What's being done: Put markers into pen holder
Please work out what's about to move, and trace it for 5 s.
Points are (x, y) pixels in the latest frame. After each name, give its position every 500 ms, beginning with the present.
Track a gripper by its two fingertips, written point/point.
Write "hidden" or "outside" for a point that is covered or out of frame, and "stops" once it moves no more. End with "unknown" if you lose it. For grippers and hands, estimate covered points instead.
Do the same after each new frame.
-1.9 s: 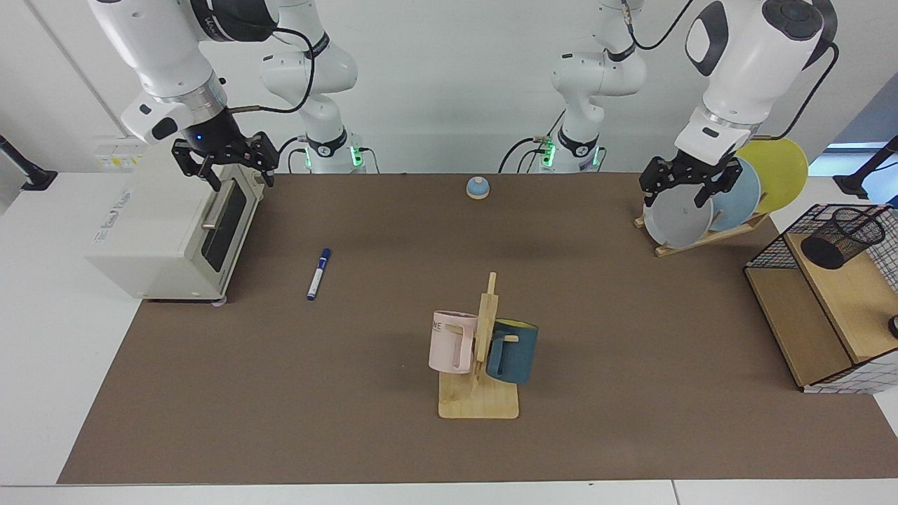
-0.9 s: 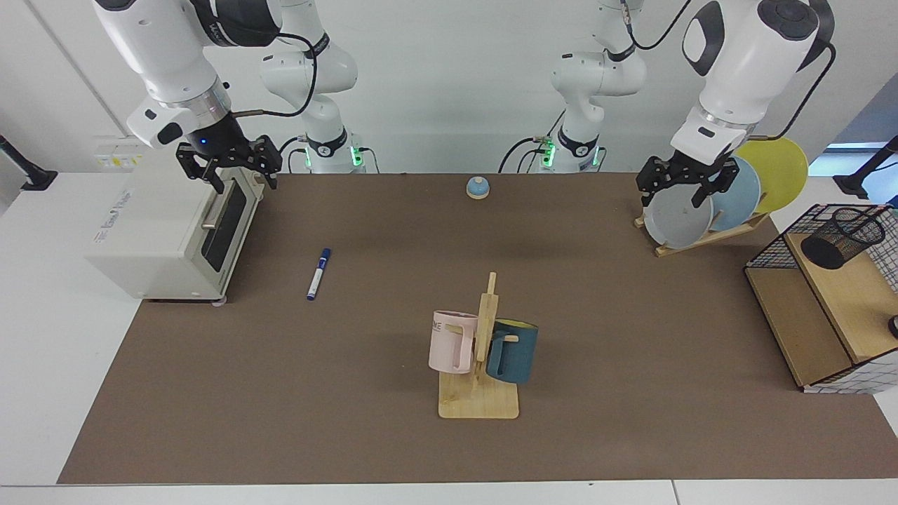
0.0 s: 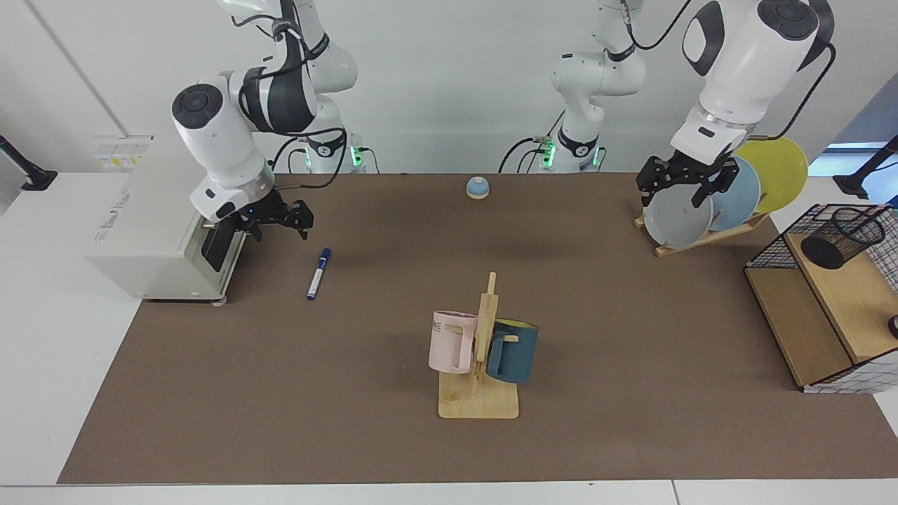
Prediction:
blue and white marker: (319, 274) (319, 274) (319, 274) (319, 273) (322, 272) (343, 263) (388, 248) (454, 235) (494, 226) (509, 221) (519, 220)
robot's left gripper: (646, 204)/(694, 205) (646, 204)/(694, 205) (646, 204)/(694, 205) (646, 204)/(694, 205) (646, 204)/(694, 204) (646, 204)/(694, 204) (646, 204)/(694, 204) (646, 204)/(694, 204) (646, 204)/(694, 204) (608, 193)/(655, 210) (572, 184)/(604, 213)
robot's right gripper: (263, 240)/(305, 238) (284, 272)/(322, 271) (296, 278)/(332, 280) (300, 283)/(326, 285) (314, 286)/(320, 286) (341, 274)/(347, 276) (379, 259)/(384, 262) (446, 243)/(449, 247) (480, 234)/(483, 239) (497, 227)/(498, 233) (506, 226)/(506, 232)

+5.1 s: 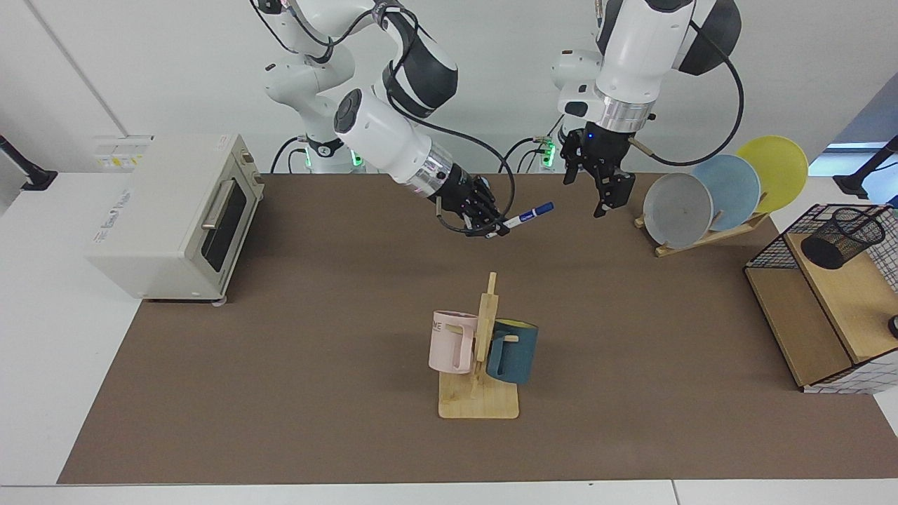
blue and white marker: (521, 220) (523, 219) (523, 219) (523, 219) (524, 219) (534, 229) (623, 230) (721, 222) (798, 210) (857, 194) (888, 202)
robot's left gripper: (568, 185)/(597, 215) (562, 197)/(572, 228) (541, 200)/(542, 221) (540, 211)/(540, 217) (540, 211)/(540, 216) (557, 215)/(557, 221) (644, 215)/(646, 222) (732, 207)/(737, 214) (825, 190)/(830, 197) (892, 164)/outside outside
robot's right gripper: (506, 226)/(506, 232) (509, 224)/(509, 230) (509, 224)/(509, 231) (509, 225)/(509, 231) (509, 224)/(509, 231) (503, 211)/(505, 243) (444, 218)/(467, 243) (339, 224)/(375, 238) (260, 207)/(303, 210) (240, 185)/(286, 186) (235, 189)/(282, 189)

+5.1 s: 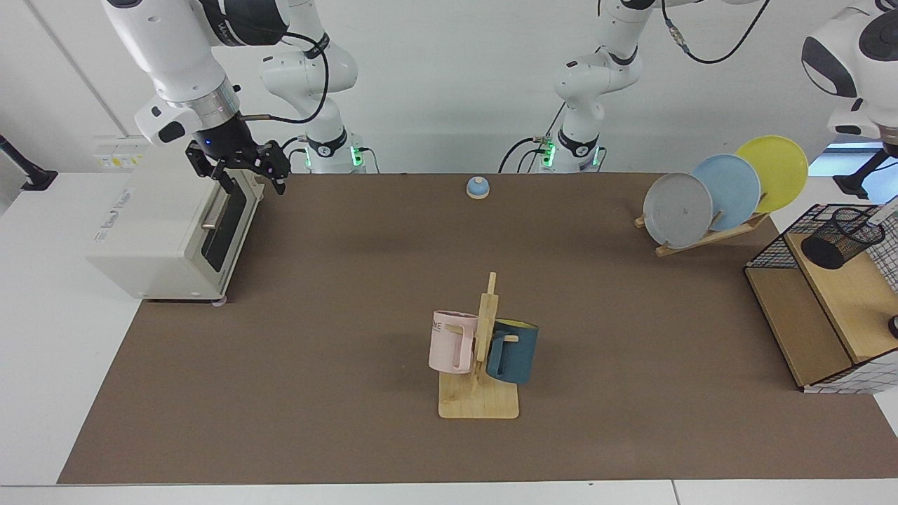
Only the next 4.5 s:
blue and white marker: (892, 205) (881, 220) (863, 231) (850, 231) stops
robot's left gripper: outside outside outside (869, 192)/(893, 235) (741, 219)/(777, 252) (676, 210)/(721, 230) (657, 226)/(704, 229) (651, 226)/(696, 224) (657, 209)/(703, 206) (663, 211)/(711, 211)

